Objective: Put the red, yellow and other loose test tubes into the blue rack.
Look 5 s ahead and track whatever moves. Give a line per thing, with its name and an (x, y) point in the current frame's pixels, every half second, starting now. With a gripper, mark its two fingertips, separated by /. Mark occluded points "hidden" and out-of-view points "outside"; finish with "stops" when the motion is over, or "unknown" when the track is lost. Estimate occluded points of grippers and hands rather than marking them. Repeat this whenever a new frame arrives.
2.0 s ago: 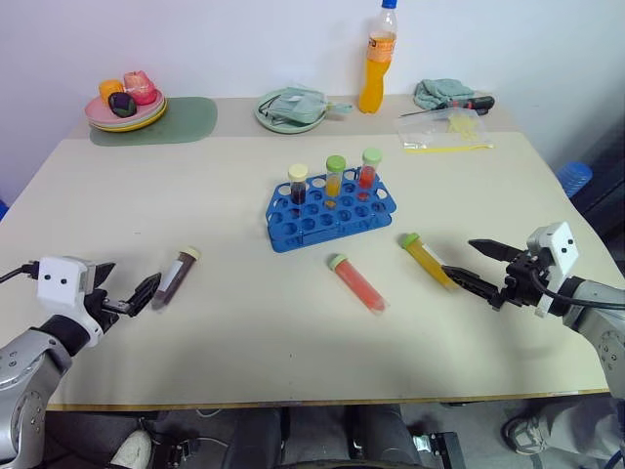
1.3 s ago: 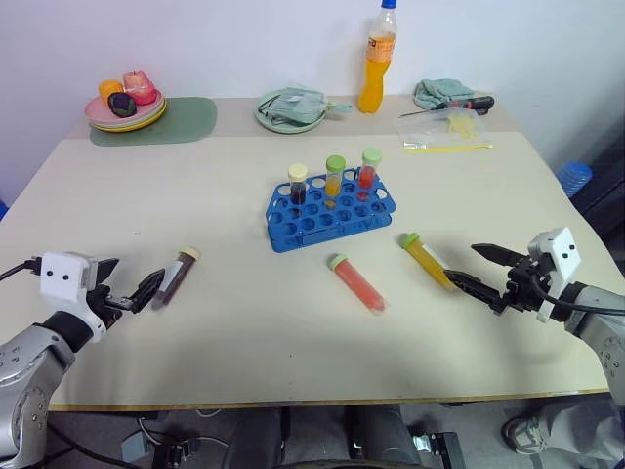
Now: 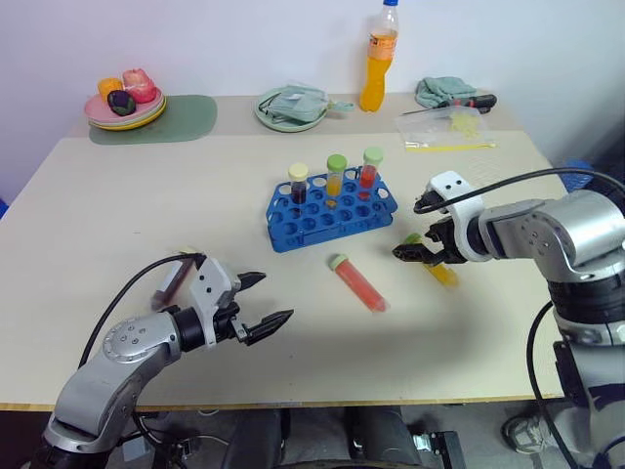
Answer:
red test tube with pale green cap: (358, 283) (355, 283) (352, 283) (349, 284) (357, 249) (367, 204) (377, 159) (375, 168) (373, 175) (374, 184) (374, 192)
yellow test tube with green cap: (432, 261) (428, 260) (424, 259) (424, 259) (424, 260) (421, 260) (418, 260) (420, 258) stops
dark brown test tube with cream cap: (174, 279) (169, 281) (164, 283) (164, 283) (163, 283) (162, 283) (161, 283) (164, 283) stops
left gripper: (267, 275)/(294, 311) (257, 279)/(283, 315) (244, 285)/(269, 320) (239, 289)/(264, 324) (252, 279)/(278, 314) (267, 268)/(295, 301) (281, 256)/(312, 289) (282, 246)/(315, 278) stops
right gripper: (416, 204)/(393, 251) (388, 215)/(367, 262) (353, 227)/(333, 274) (346, 250)/(324, 280) (360, 223)/(339, 244) (374, 188)/(352, 199) (388, 152)/(365, 154) (385, 162)/(364, 164) (386, 166)/(364, 169) (406, 160)/(375, 167) (426, 154)/(386, 166)

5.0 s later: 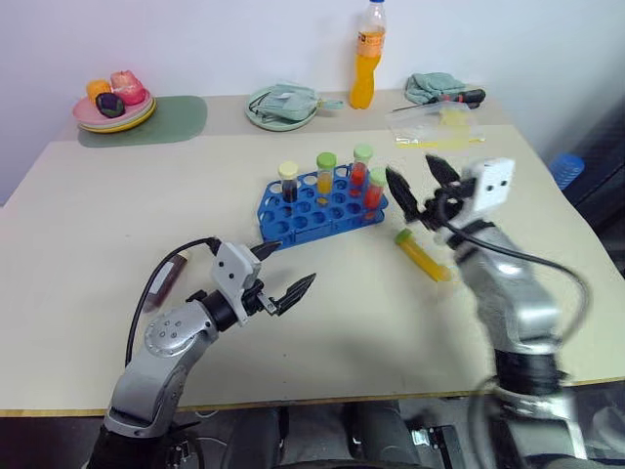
yellow test tube with green cap: (423, 256) (422, 256) (421, 255) (421, 252) (323, 180) (328, 180) (334, 181) (336, 183) (334, 189) (334, 193) (334, 198)
left gripper: (282, 241)/(316, 274) (303, 251)/(329, 290) (310, 261)/(334, 301) (308, 261)/(333, 302) (269, 235)/(300, 264) (258, 229)/(293, 255) (255, 226)/(292, 252) (257, 226)/(294, 252) (259, 225)/(295, 251) (238, 234)/(270, 257) (203, 250)/(227, 267)
right gripper: (426, 154)/(386, 166) (428, 208)/(405, 249) (430, 234)/(409, 267) (429, 245)/(417, 258) (334, 184)/(313, 190) (338, 180)/(318, 185) (344, 180)/(324, 184) (346, 182)/(326, 186) (345, 189)/(324, 192) (337, 204)/(318, 220) (324, 226)/(310, 264)

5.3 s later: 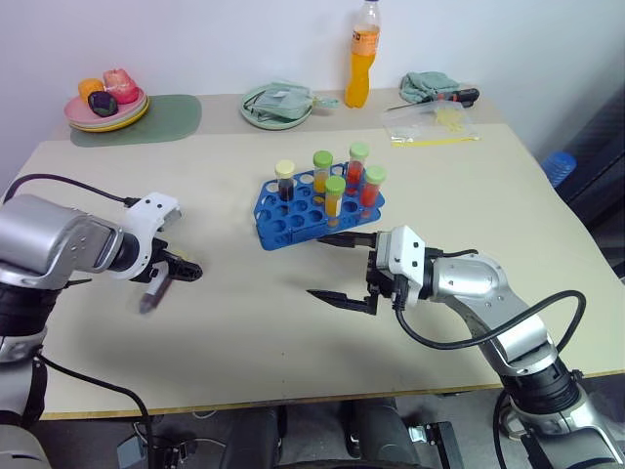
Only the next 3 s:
red test tube with pale green cap: (370, 191) (372, 191) (375, 191) (387, 193) (382, 193) stops
yellow test tube with green cap: (334, 201) (335, 201) (338, 201) (350, 202) (346, 202) (343, 202) (340, 202)
dark brown test tube with cream cap: (162, 281) (156, 279) (175, 222) (311, 184) (313, 193) (309, 201) (304, 209)
left gripper: (183, 259)/(202, 273) (170, 264)/(182, 276) (178, 218)/(186, 225) (302, 177)/(321, 186) (303, 180)/(323, 190) (289, 179)/(315, 193) (272, 177)/(305, 197)
right gripper: (316, 239)/(306, 290) (305, 244)/(297, 297) (311, 234)/(298, 285) (363, 225)/(336, 256) (372, 224)/(344, 254) (378, 225)/(350, 255) (382, 227)/(354, 257)

